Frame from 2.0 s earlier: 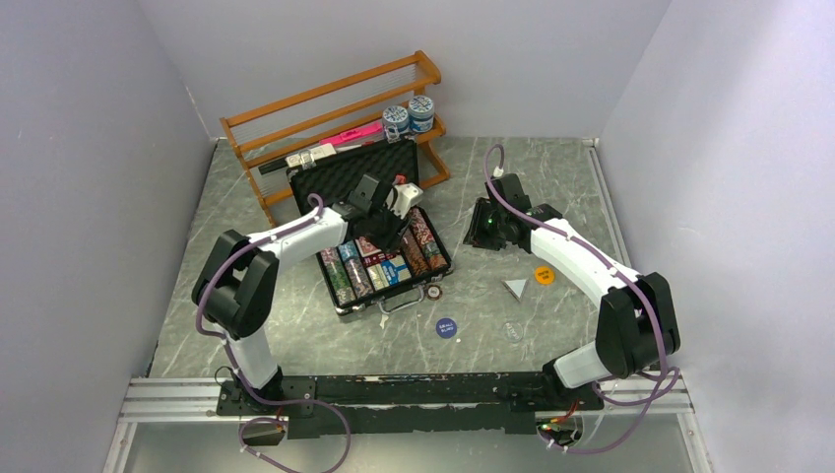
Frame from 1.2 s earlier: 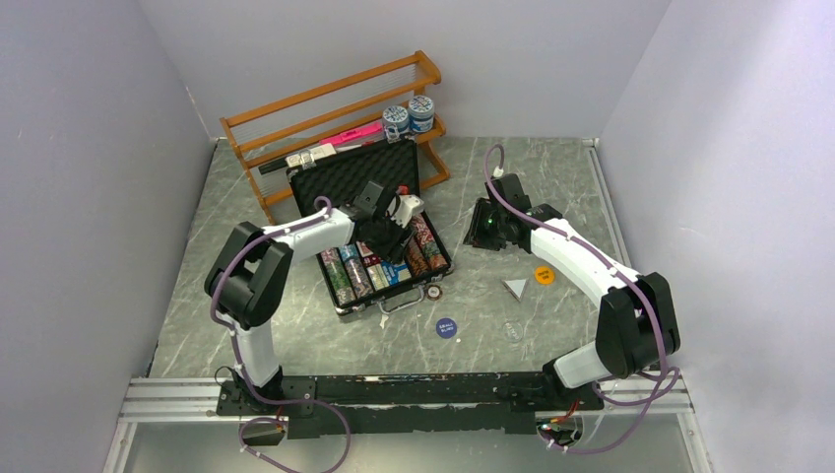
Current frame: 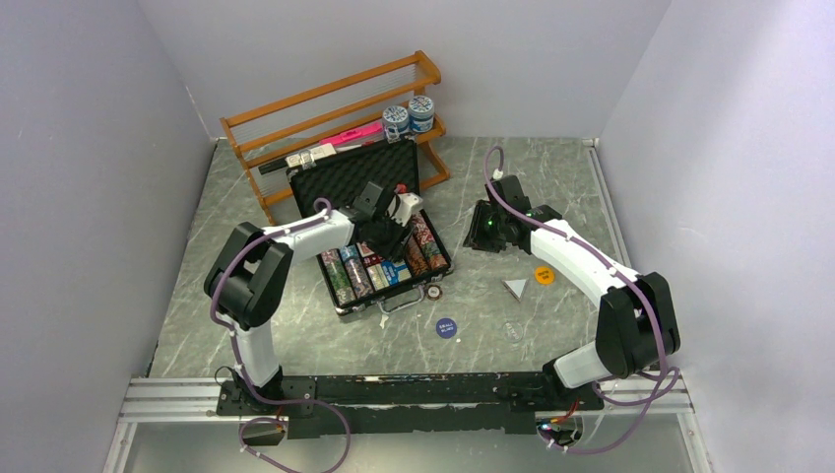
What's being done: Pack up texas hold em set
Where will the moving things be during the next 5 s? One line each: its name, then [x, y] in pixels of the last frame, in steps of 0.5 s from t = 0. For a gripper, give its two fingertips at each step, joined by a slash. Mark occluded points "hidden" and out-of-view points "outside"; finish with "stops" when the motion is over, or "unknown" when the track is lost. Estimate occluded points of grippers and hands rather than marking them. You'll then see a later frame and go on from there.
grey triangular button: [515, 287] [515, 287] [515, 287] [515, 287] [515, 287] [515, 287] [515, 287] [515, 287] [515, 286] [514, 285] [470, 272]
robot's left gripper: [390, 250]/[402, 260] [387, 249]/[407, 260] [384, 226]/[403, 233] [392, 246]/[394, 247] [391, 251]/[393, 252] [392, 251]/[395, 252] [376, 226]/[392, 230] [345, 226]/[379, 232] [342, 236]/[376, 240] [340, 236]/[374, 241] [336, 234]/[370, 236]
robot's right gripper: [466, 243]/[474, 245] [466, 244]/[473, 246] [466, 244]/[473, 246] [466, 244]/[473, 246] [466, 247]/[474, 249] [467, 248]/[474, 250] [484, 252]/[497, 256] [504, 277]/[540, 292] [498, 279]/[532, 292] [500, 279]/[522, 288] [487, 265]/[510, 273]

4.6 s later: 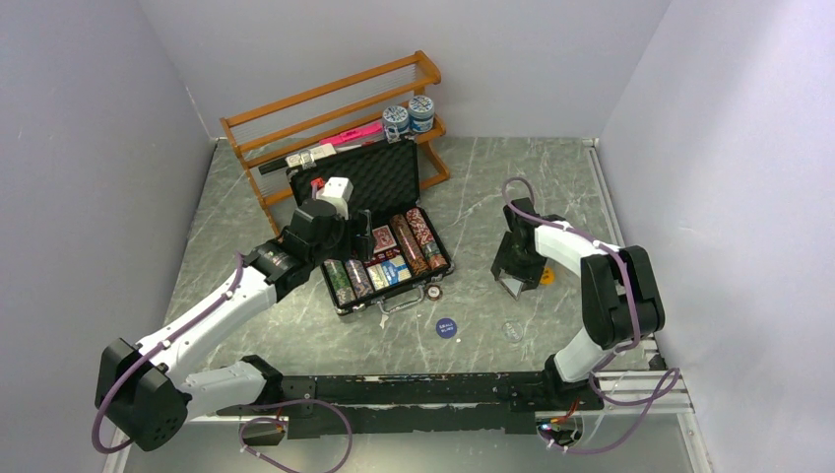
grey triangular button: [514, 285] [458, 268] [402, 251] [381, 244] stops
robot's left gripper: [340, 236]/[374, 241] [329, 230]/[362, 230] [296, 233]/[331, 224] [287, 238]/[322, 227] [287, 243]/[322, 233] [291, 246]/[325, 235] [294, 244]/[327, 233] [297, 247]/[330, 236] [301, 249]/[334, 239] stops
robot's right gripper: [499, 278]/[522, 287] [465, 250]/[488, 257] [375, 238]/[399, 236] [371, 248]/[393, 242] [367, 248]/[389, 242] [366, 242]/[397, 233] [424, 294]/[456, 287] [431, 336]/[459, 328] [435, 335]/[459, 327] [435, 335]/[459, 326] [429, 317]/[448, 311]

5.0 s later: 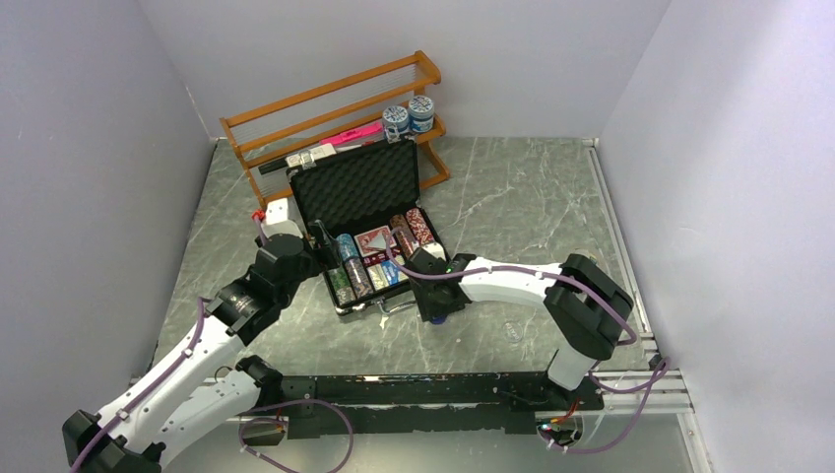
blue small blind button: [437, 316] hidden hidden hidden hidden [378, 243] stops
robot's left gripper: [302, 250]/[336, 242] [290, 251]/[324, 241] [285, 252]/[318, 240] [283, 254]/[317, 242] [285, 254]/[318, 242] [283, 253]/[318, 241] [293, 242]/[327, 232] [303, 239]/[337, 231] stops
robot's right gripper: [429, 316]/[447, 310] [434, 317]/[452, 312] [392, 267]/[411, 263] [371, 240]/[389, 237] [376, 242]/[393, 238] [372, 241]/[399, 236] [478, 221]/[511, 229] [530, 272]/[558, 288] [527, 268]/[550, 285] [529, 263]/[550, 278] [534, 257]/[554, 272]

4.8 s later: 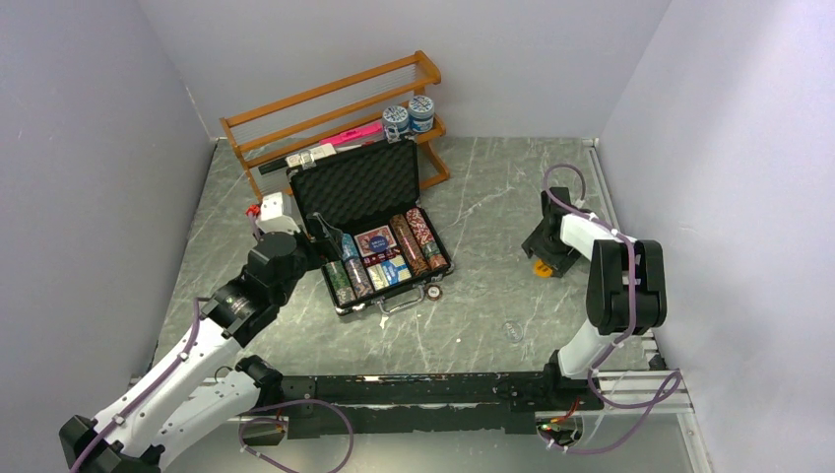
orange big blind button: [543, 268] [542, 267] [526, 269] [459, 263] [392, 262] stops
clear dealer button: [514, 331] [514, 331] [514, 331] [514, 331] [514, 331] [514, 331] [514, 331] [514, 331] [491, 318] [459, 300] [428, 282]
robot's right gripper: [533, 258]/[554, 274] [538, 260]/[553, 271] [524, 266]/[539, 277] [428, 239]/[445, 244] [381, 257]/[402, 259] [383, 264]/[414, 264] [490, 284]/[520, 296] [500, 327]/[528, 340] [497, 322]/[522, 333] [499, 320]/[518, 328] [434, 278]/[453, 283]

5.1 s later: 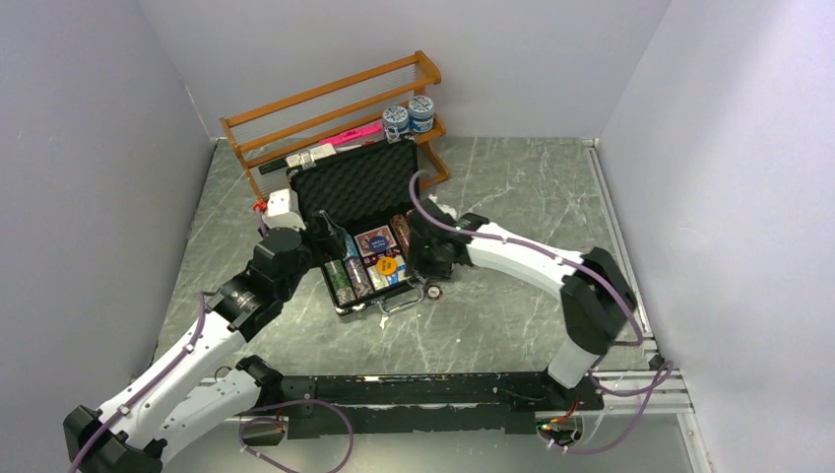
clear dealer button: [419, 277] [388, 264] stops
robot's right gripper: [409, 273]/[428, 277] [378, 260]/[397, 261] [372, 263]/[403, 262] [405, 265]/[434, 266] [427, 290]/[452, 290] [427, 288]/[442, 288] [428, 289]/[450, 289] stops

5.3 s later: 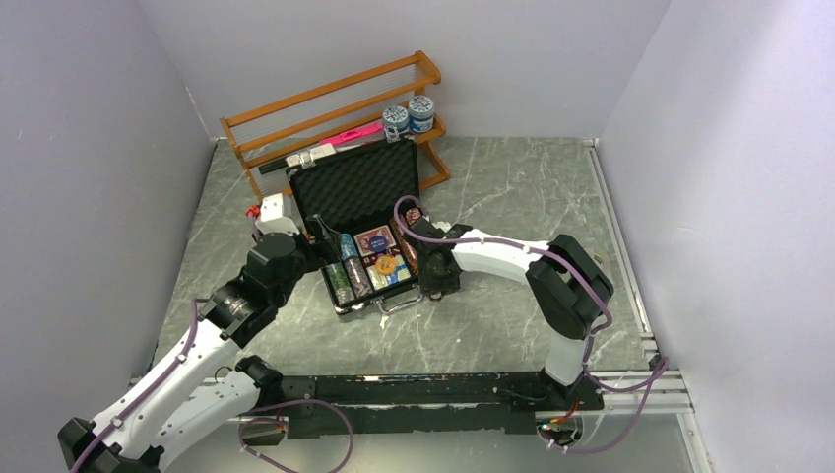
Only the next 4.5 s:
brown poker chip: [434, 293] [446, 298] [446, 298] [448, 294] [447, 271] [432, 237] [422, 223] [420, 224] [415, 235] hidden
robot's left gripper: [303, 242]/[338, 234] [303, 243]/[338, 235] [304, 244]/[339, 236] [320, 241]/[353, 238] [351, 241]/[379, 246] [384, 239]/[406, 245] [409, 221]/[419, 222] [418, 217]/[419, 217] [412, 239]/[412, 240] [425, 258]/[425, 258]
robot's right gripper: [431, 294]/[446, 292] [433, 294]/[458, 291] [435, 302]/[459, 299] [442, 294]/[458, 293] [442, 262]/[458, 265] [427, 221]/[437, 232] [419, 215]/[428, 227] [419, 209]/[431, 225] [460, 201]/[480, 228] [468, 230]/[490, 254]

